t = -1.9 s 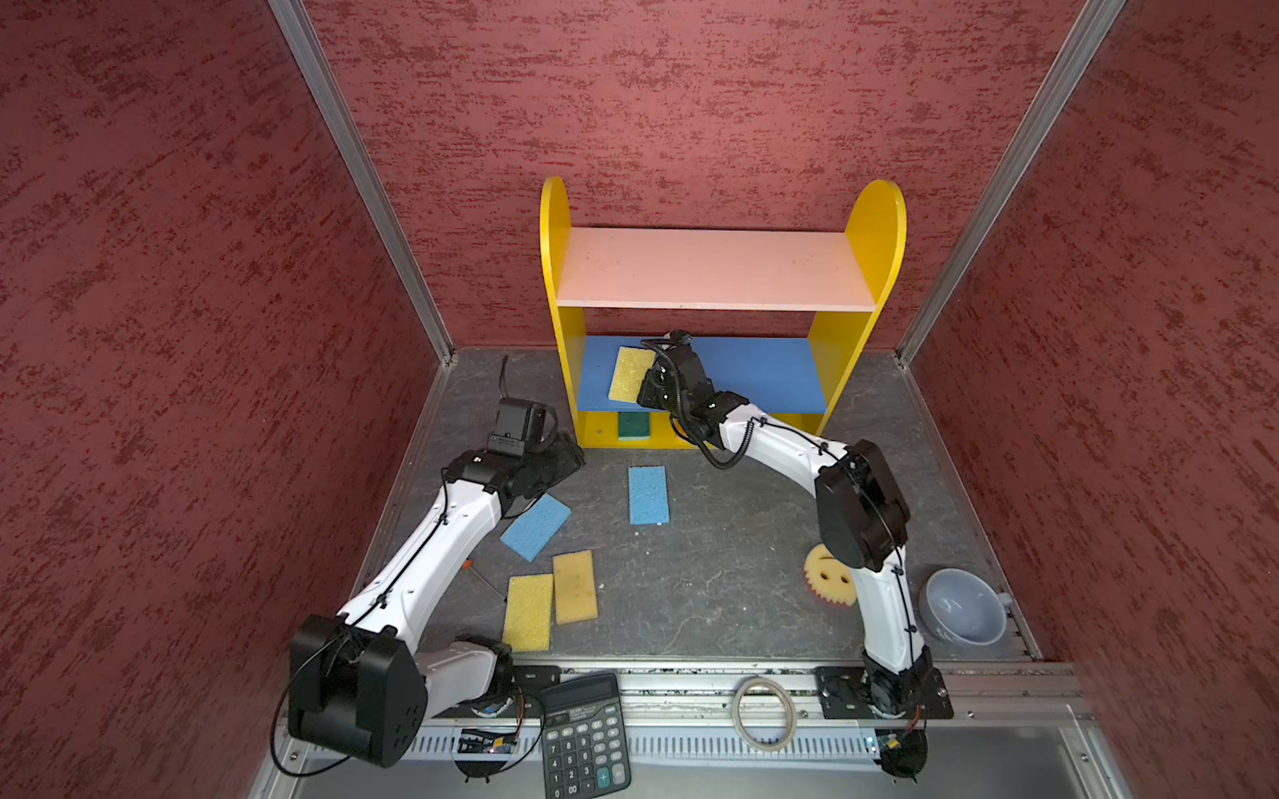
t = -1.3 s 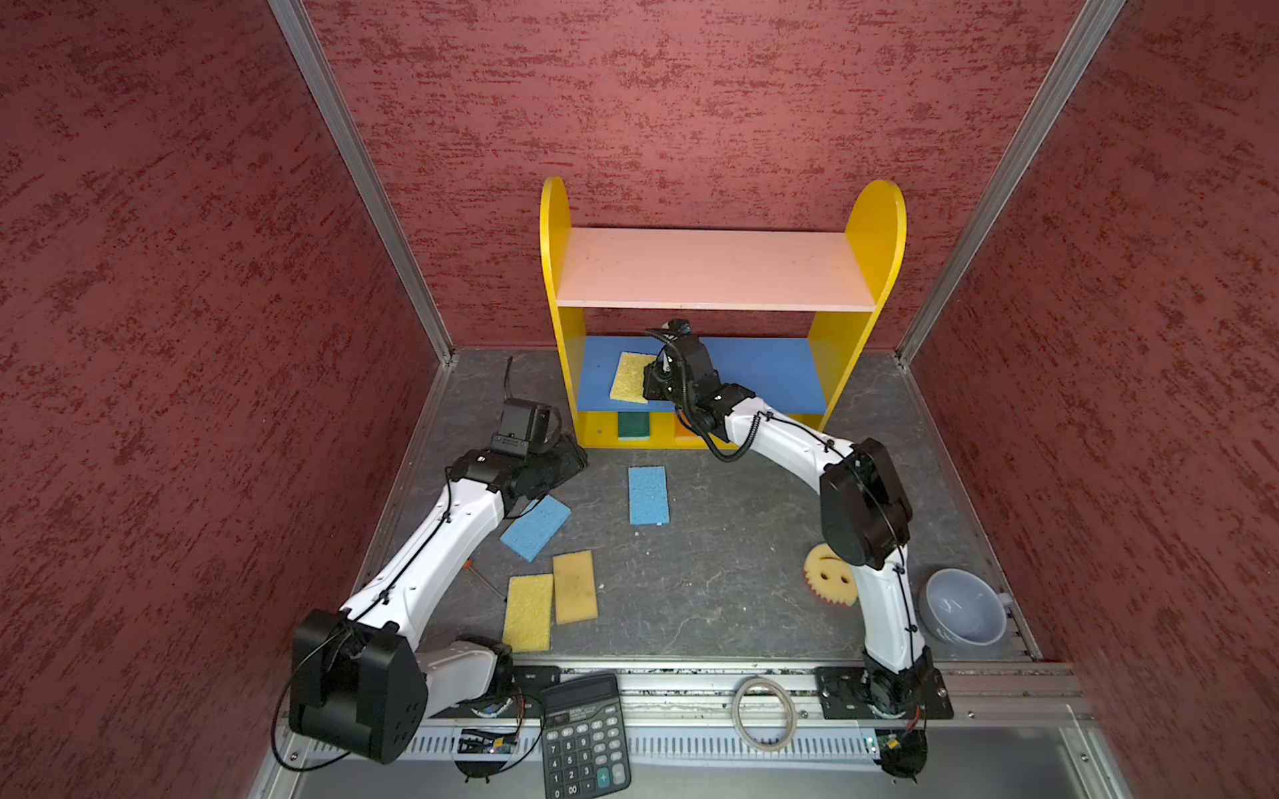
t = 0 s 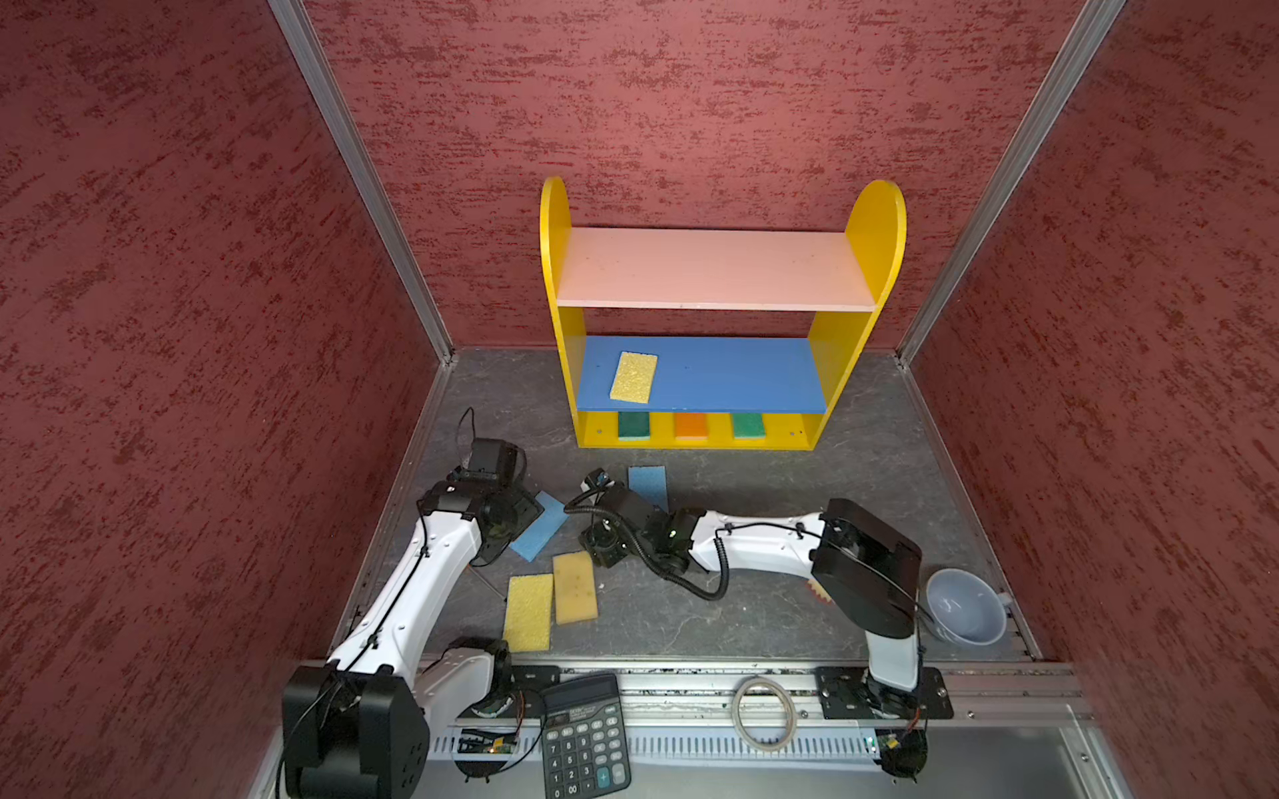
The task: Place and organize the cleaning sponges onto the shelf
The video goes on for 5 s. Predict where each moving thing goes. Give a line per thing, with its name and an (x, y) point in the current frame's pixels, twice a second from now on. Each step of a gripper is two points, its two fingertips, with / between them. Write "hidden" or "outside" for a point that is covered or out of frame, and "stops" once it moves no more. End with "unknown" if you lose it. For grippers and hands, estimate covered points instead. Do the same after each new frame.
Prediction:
tan sponge: (574, 587) (574, 587) (591, 554) (607, 523) stops
yellow sponge: (528, 613) (528, 613) (528, 613) (528, 613) (542, 614) (560, 615) (599, 586) (663, 541) (708, 529) stops
robot's left gripper: (499, 542)/(529, 512) (481, 543)/(505, 508) (482, 528)/(506, 493) (467, 504)/(491, 467) (441, 497)/(461, 456) (457, 503)/(474, 464) (469, 501)/(487, 465) (502, 495)/(523, 463) (519, 491)/(542, 462) (548, 478)/(562, 465) (552, 467)/(565, 456)
robot's right gripper: (580, 542)/(607, 523) (556, 600)/(572, 575) (584, 539)/(603, 522) (557, 562)/(577, 538) (532, 603)/(552, 573) (563, 595)/(570, 585) (606, 560)/(606, 560) (694, 519)/(694, 519) (744, 520)/(744, 520) (725, 466)/(732, 466) (656, 408)/(656, 408)

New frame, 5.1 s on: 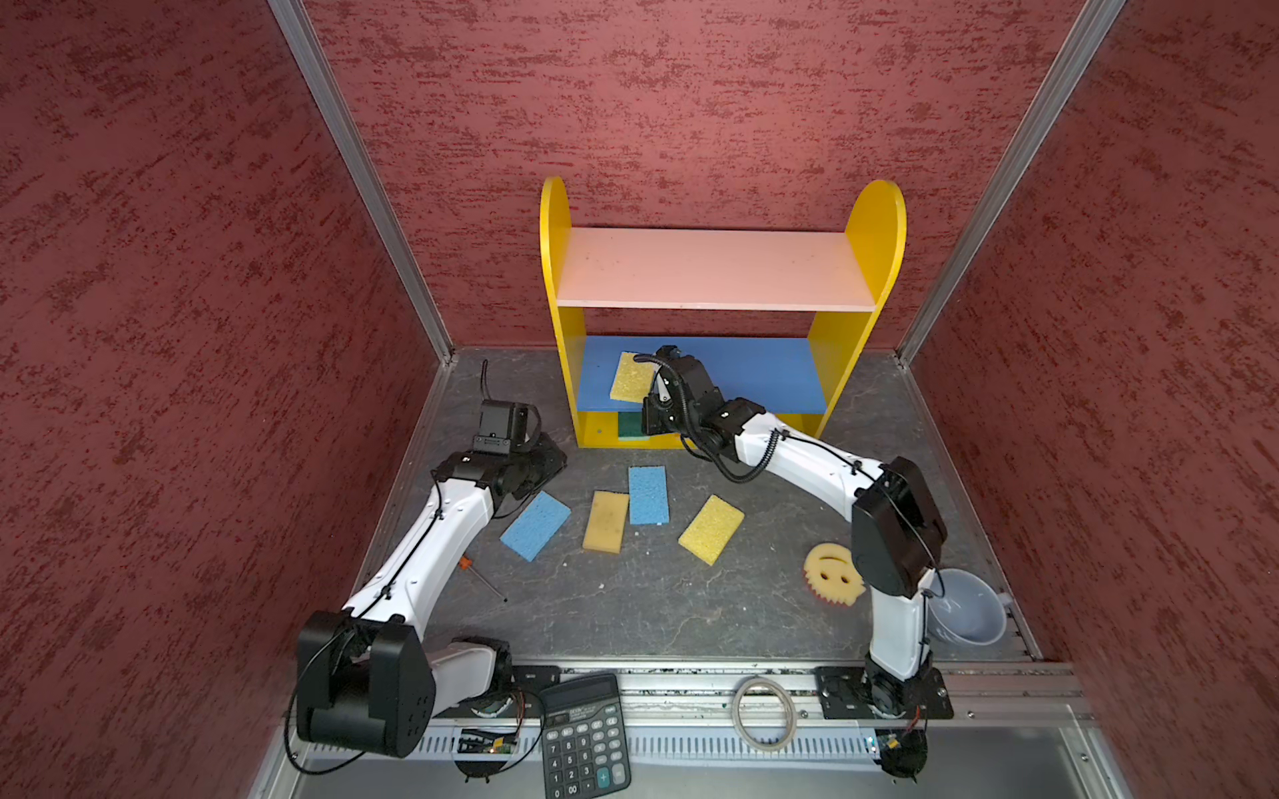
yellow sponge: (709, 529) (709, 529) (709, 529) (709, 529) (709, 529) (709, 529) (709, 529) (704, 523) (699, 506) (698, 451) (696, 397)
robot's right gripper: (646, 407)/(646, 407) (634, 404)/(634, 404) (643, 401)/(643, 401) (646, 399)/(646, 399) (649, 401)/(649, 401) (697, 455)/(713, 456) (720, 522)/(745, 528) (710, 519)/(730, 526) (717, 499)/(717, 499) (734, 391)/(734, 391) (719, 355)/(719, 355)

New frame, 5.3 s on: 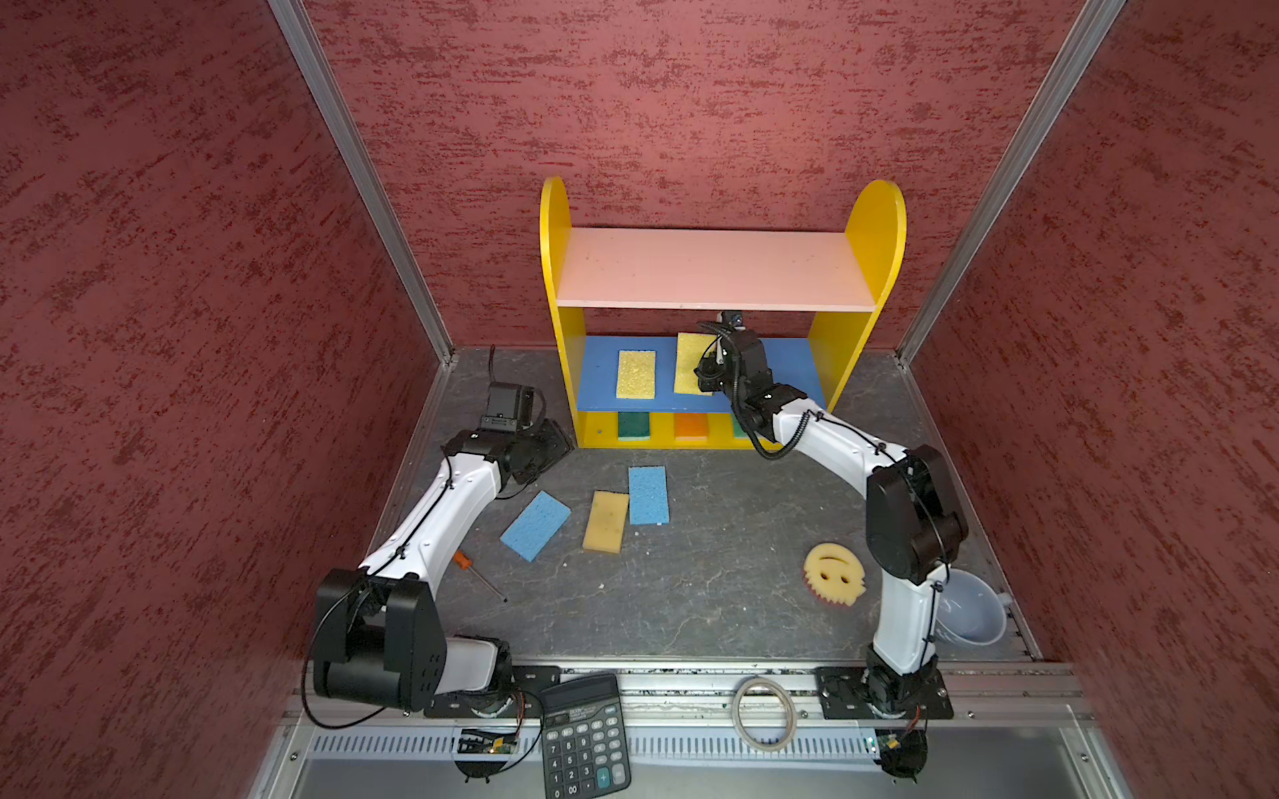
robot's left gripper: (548, 460)/(571, 442) (552, 455)/(575, 437) (559, 456)/(582, 439) (560, 456)/(584, 439) (560, 457)/(584, 440) (560, 457)/(584, 440) (560, 457)/(584, 440) (561, 457)/(585, 440) (560, 460)/(584, 443) (566, 503)/(591, 485) (580, 535)/(605, 519)
robot's right gripper: (714, 354)/(714, 354) (713, 360)/(713, 360) (709, 364)/(722, 360) (706, 353)/(711, 352) (686, 372)/(686, 372) (688, 381)/(688, 381) (689, 381)/(689, 381) (694, 380)/(694, 380) (685, 402)/(687, 402) (648, 484)/(669, 479) (621, 526)/(641, 523)

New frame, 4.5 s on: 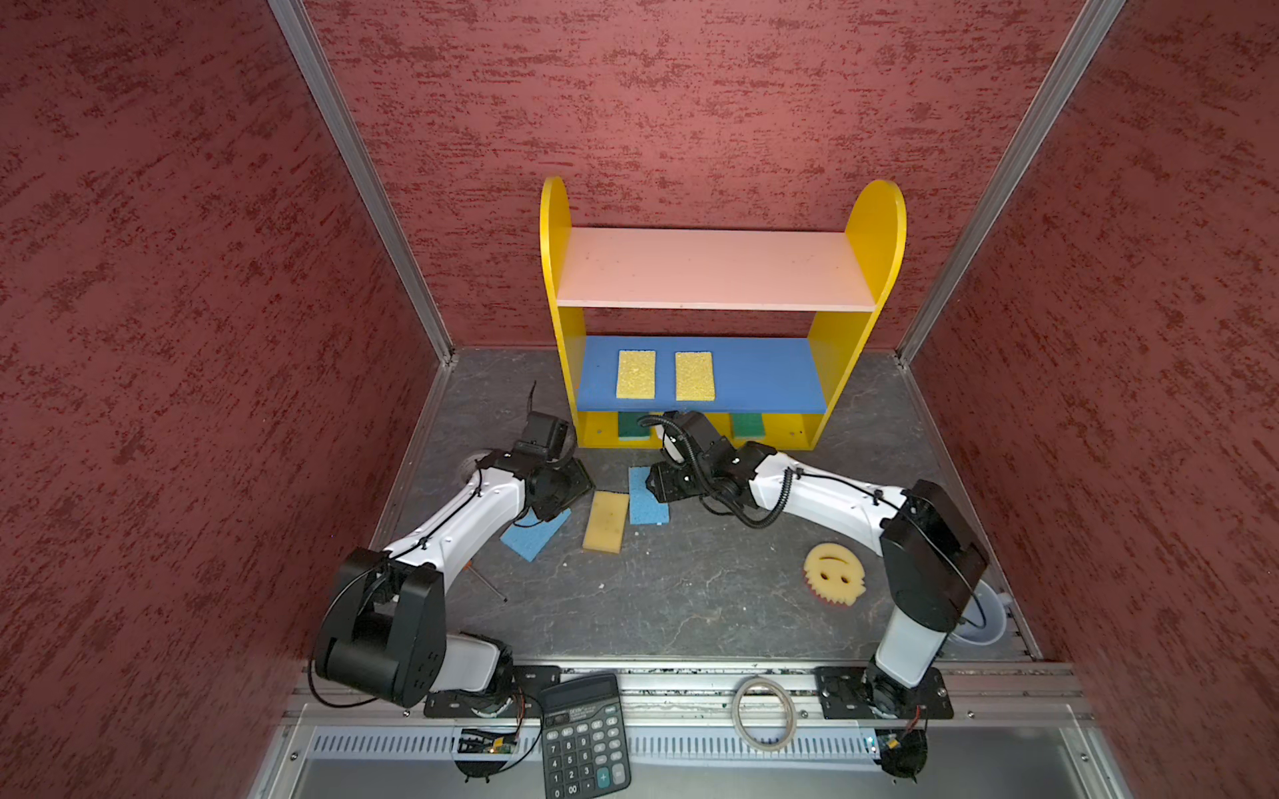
tan sponge: (605, 521) (605, 521) (614, 520) (617, 519) (621, 515) (635, 496) (686, 478) (739, 491) (743, 504) (742, 500) (754, 473)
robot's left gripper: (566, 503)/(591, 485) (580, 535)/(605, 519) (597, 522)/(618, 509) (604, 517)/(611, 514) (604, 514)/(604, 513) (590, 503)/(607, 494) (569, 499)/(596, 481) (565, 502)/(593, 483) (564, 505)/(593, 485) (562, 513)/(590, 492) (534, 517)/(561, 492)
robot's right gripper: (648, 484)/(669, 479) (621, 526)/(641, 523) (607, 544)/(620, 543) (614, 546)/(614, 546) (623, 543)/(623, 543) (629, 520)/(629, 520) (711, 496)/(711, 496) (754, 526)/(754, 526) (754, 510)/(782, 506) (747, 505)/(760, 508) (768, 503)/(768, 503)

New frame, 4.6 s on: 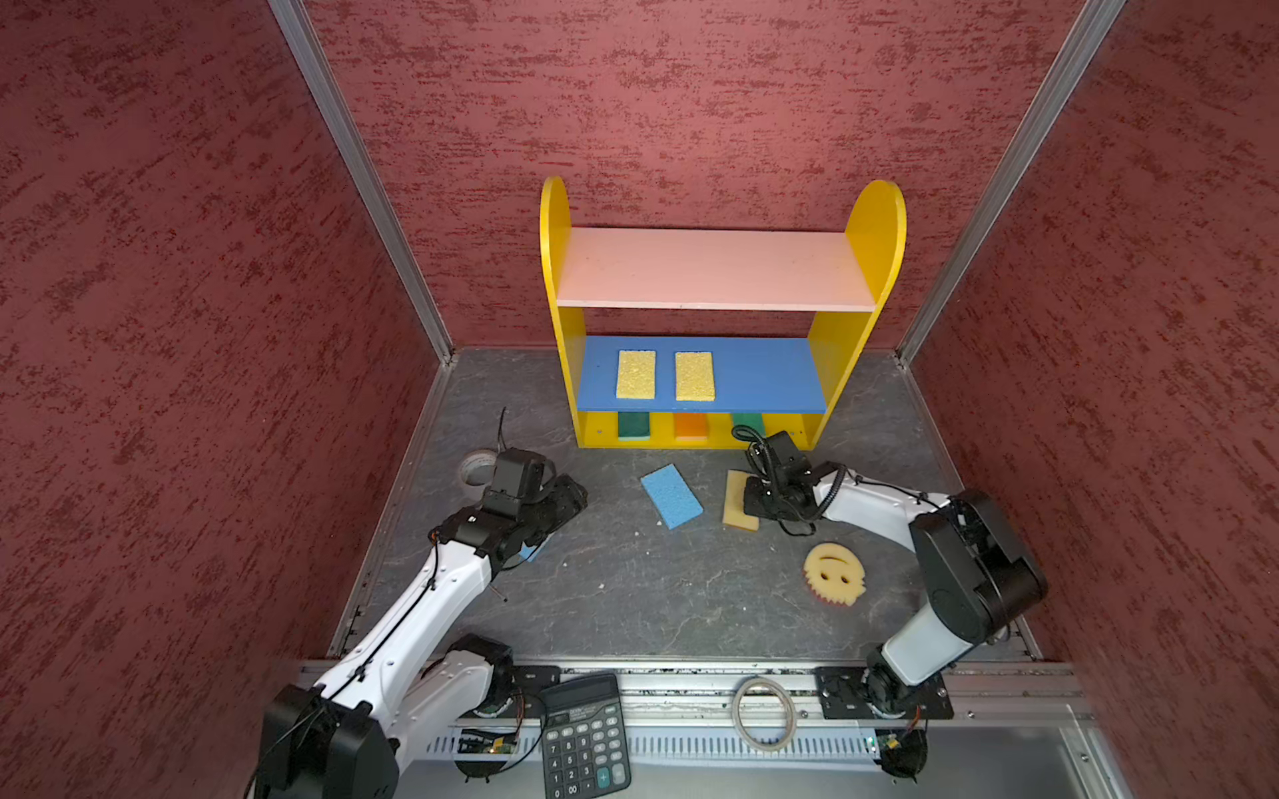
tan sponge: (741, 499) (757, 466) (772, 433) (787, 400) (790, 398) (794, 396) (790, 393) (776, 388) (763, 382) stops
robot's left gripper: (557, 514)/(585, 492) (527, 515)/(555, 489) (525, 506)/(550, 479) (533, 514)/(557, 486) (536, 525)/(561, 496) (539, 522)/(565, 494) (546, 512)/(572, 485) stops
robot's right gripper: (751, 505)/(754, 505) (774, 487)/(774, 487) (780, 413)/(780, 413) (799, 402)/(799, 402) (800, 398)/(800, 398) (803, 402)/(803, 402) (802, 401)/(802, 401) (780, 382)/(780, 382) (770, 379)/(773, 379) (766, 377)/(780, 376) (765, 374)/(783, 373)

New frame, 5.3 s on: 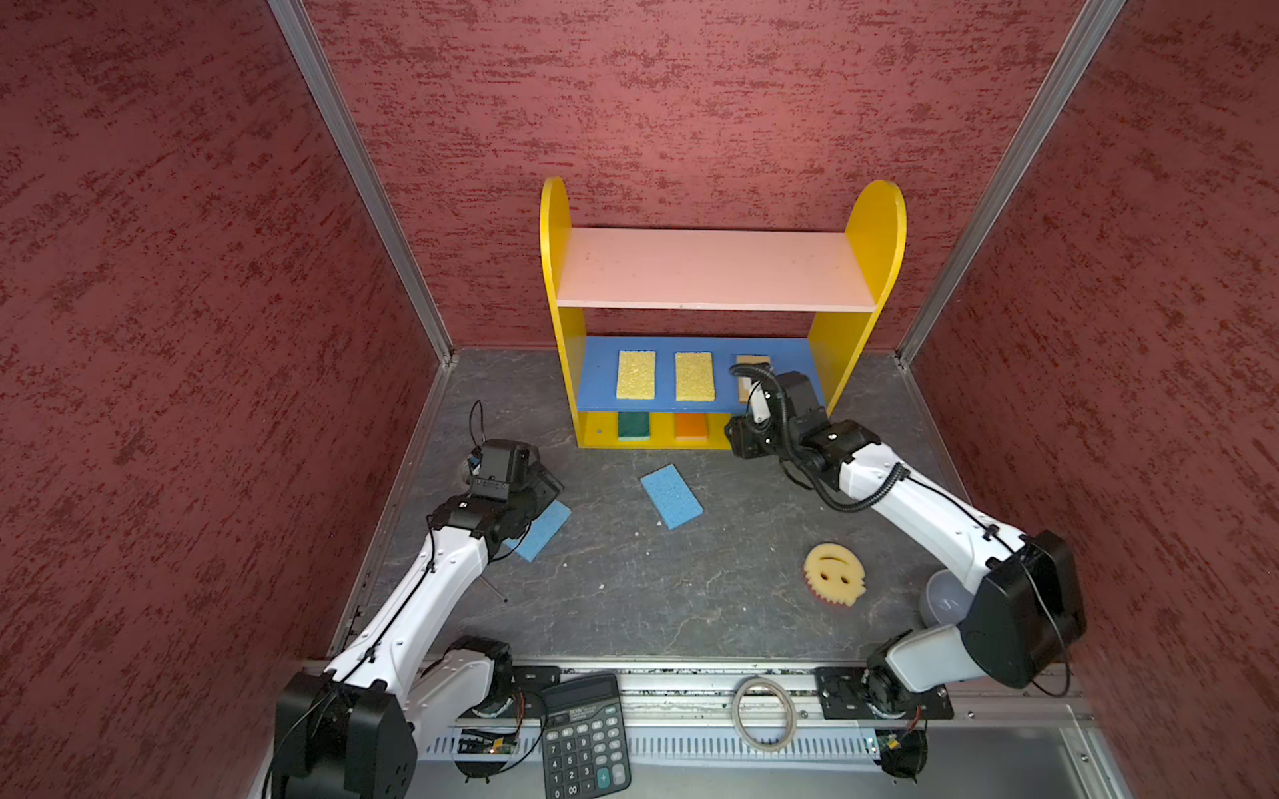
blue sponge: (671, 495) (666, 494) (661, 492) (655, 482) (649, 458) (644, 403) (646, 336) (654, 265) (653, 188) (641, 216) (649, 230)
robot's left gripper: (529, 508)/(555, 480) (548, 516)/(575, 490) (563, 517)/(591, 493) (568, 505)/(595, 482) (545, 461)/(575, 436) (545, 430)/(575, 403) (555, 370)/(588, 348) (554, 237)/(591, 217) (618, 205)/(663, 194) (614, 218)/(660, 211) (611, 219)/(632, 214)
robot's right gripper: (724, 431)/(751, 426) (688, 499)/(715, 492) (674, 497)/(694, 494) (673, 501)/(673, 501) (667, 472)/(667, 472) (668, 418)/(668, 418) (673, 354)/(673, 354) (683, 287)/(683, 287) (680, 215)/(680, 215) (660, 250)/(660, 250) (670, 253)/(670, 253)

